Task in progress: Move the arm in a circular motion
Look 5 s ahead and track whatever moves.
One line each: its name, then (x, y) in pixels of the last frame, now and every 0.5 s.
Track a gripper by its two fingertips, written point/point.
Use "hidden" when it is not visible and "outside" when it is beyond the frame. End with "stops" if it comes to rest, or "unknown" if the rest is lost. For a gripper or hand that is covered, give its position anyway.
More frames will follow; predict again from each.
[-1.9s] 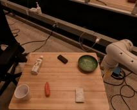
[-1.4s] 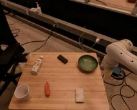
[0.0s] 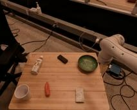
robot's right gripper: (102, 73)/(98, 61) (89, 67)/(84, 57) (74, 70)/(67, 60) (83, 84)/(76, 72) (104, 83)/(99, 71) (99, 71)/(95, 61) (87, 68)/(82, 58) (85, 78)/(78, 67) (100, 78)/(95, 67) (100, 64)/(95, 54) (85, 63)/(78, 53)

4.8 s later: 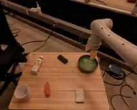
robot's right gripper: (92, 61)/(86, 51) (81, 73)/(72, 63) (98, 86)/(91, 73) (109, 75)/(104, 64) (87, 65)/(81, 56) (78, 70)/(70, 61) (91, 79)/(84, 68) (101, 74)/(96, 63) (90, 65)/(85, 56) (78, 72)/(70, 63) (85, 83)/(78, 72)

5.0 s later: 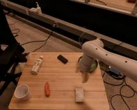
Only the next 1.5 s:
robot's right gripper: (85, 83)/(78, 72) (104, 78)/(99, 67) (92, 66)/(87, 56) (79, 71)/(71, 61)

